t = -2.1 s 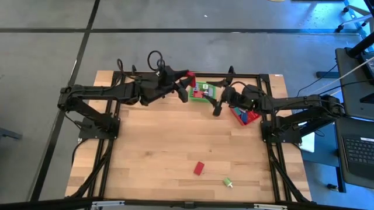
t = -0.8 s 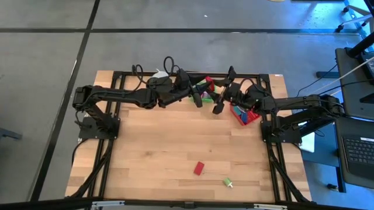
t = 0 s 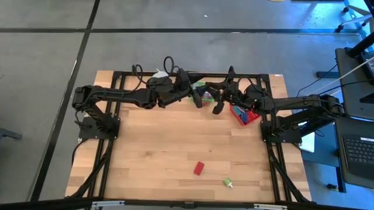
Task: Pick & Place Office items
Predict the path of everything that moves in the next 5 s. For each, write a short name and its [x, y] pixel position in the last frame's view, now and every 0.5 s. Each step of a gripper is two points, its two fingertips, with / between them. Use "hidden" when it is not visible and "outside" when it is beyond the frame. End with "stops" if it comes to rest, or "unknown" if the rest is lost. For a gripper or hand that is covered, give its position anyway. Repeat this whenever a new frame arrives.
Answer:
red eraser with label: [205, 103] [191, 116] [191, 116] [191, 116] [191, 116] [191, 116] [190, 117] [190, 117] [190, 117] [191, 117] [191, 103]
robot's left gripper: [206, 74]/[212, 82] [190, 68]/[198, 77] [178, 87]/[186, 96] [174, 95]/[181, 104] [163, 98]/[169, 107] [160, 99]/[165, 110] [158, 92]/[165, 103] [156, 90]/[164, 100] stops
robot's right gripper: [204, 86]/[205, 83] [204, 88]/[204, 88] [200, 104]/[201, 98] [194, 118]/[195, 109] [188, 118]/[187, 109] [189, 118]/[189, 110] [189, 123]/[187, 115] [188, 121]/[185, 113] [191, 123]/[188, 114] [191, 122]/[190, 117] [189, 107]/[189, 102]

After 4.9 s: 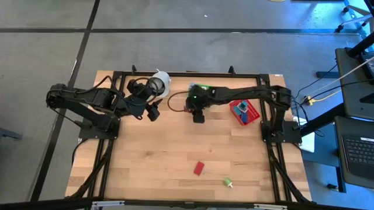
red eraser with label: [190, 110] [193, 78] [200, 72] hidden hidden hidden hidden hidden hidden [244, 114] [244, 114]
robot's left gripper: [155, 89]/[163, 98] [147, 76]/[157, 85] [141, 69]/[153, 75] [142, 68]/[154, 74] [147, 69]/[158, 76] [147, 70]/[158, 76] [150, 72]/[160, 79] [159, 92]/[168, 99] [165, 112]/[174, 117] [167, 120]/[175, 125] [167, 119]/[174, 124]
robot's right gripper: [189, 113]/[189, 107] [192, 81]/[195, 75] [198, 75]/[202, 69] [225, 95]/[229, 90] [241, 114]/[246, 111] [241, 115]/[247, 112] [235, 112]/[244, 107] [220, 124]/[222, 116] [211, 154]/[205, 144] [207, 173]/[198, 166] [202, 173]/[195, 165]

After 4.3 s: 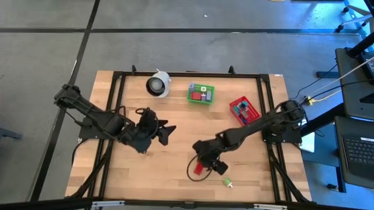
plain red eraser: [199, 169] [199, 168] [199, 167] [199, 161] [200, 137] [202, 113] [206, 94] hidden hidden hidden [236, 109]
robot's left gripper: [168, 121]/[176, 126] [167, 120]/[174, 125] [167, 119]/[174, 124] [167, 119]/[174, 124] [166, 116]/[174, 121] [162, 104]/[171, 109] [161, 90]/[172, 95] [160, 80]/[171, 87] [164, 76]/[173, 84] [167, 75]/[175, 82] [169, 76]/[178, 83]
robot's right gripper: [206, 170]/[198, 162] [202, 173]/[194, 165] [200, 172]/[196, 167] [201, 163]/[198, 158] [193, 132]/[193, 126] [200, 113]/[200, 105] [200, 93]/[202, 86] [223, 95]/[228, 92] [235, 107]/[240, 105] [235, 107]/[242, 105] [227, 121]/[233, 114]

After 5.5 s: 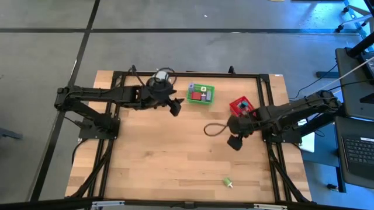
green and white stamp: [228, 183] [228, 183] hidden hidden hidden hidden hidden [217, 117] [216, 107] [214, 86] [205, 77]
robot's left gripper: [177, 91]/[184, 99] [181, 112]/[188, 119] [182, 125]/[188, 133] [180, 134]/[185, 144] [180, 135]/[185, 145] [180, 130]/[186, 139] [179, 122]/[186, 131] [183, 123]/[190, 131] [184, 121]/[191, 129] [179, 93]/[186, 103] [160, 64]/[166, 74]
robot's right gripper: [230, 141]/[235, 134] [229, 157]/[234, 148] [228, 179]/[234, 172] [226, 184]/[232, 178] [227, 183]/[229, 178] [220, 173]/[222, 169] [208, 139]/[210, 134] [220, 122]/[221, 116] [219, 116]/[219, 110] [212, 92]/[213, 87] [202, 77]/[205, 73]

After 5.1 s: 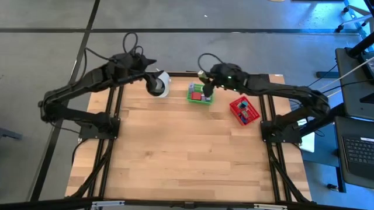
green and white stamp: [202, 76] [199, 84] [198, 87] stops
robot's left gripper: [157, 61]/[164, 71] [152, 59]/[160, 68] [153, 59]/[160, 68] [152, 60]/[160, 68] [153, 60]/[160, 68] [131, 52]/[139, 61] [110, 57]/[119, 64] [125, 67]/[133, 74] [128, 73]/[136, 79] [124, 75]/[132, 79] [123, 77]/[132, 82]
robot's right gripper: [200, 77]/[203, 74] [196, 86]/[199, 83] [195, 91]/[198, 88] [195, 90]/[199, 87] [195, 90]/[200, 85] [210, 81]/[214, 74] [227, 84]/[232, 76] [226, 83]/[231, 76] [218, 88]/[223, 82] [224, 89]/[229, 84] [232, 88]/[238, 84]

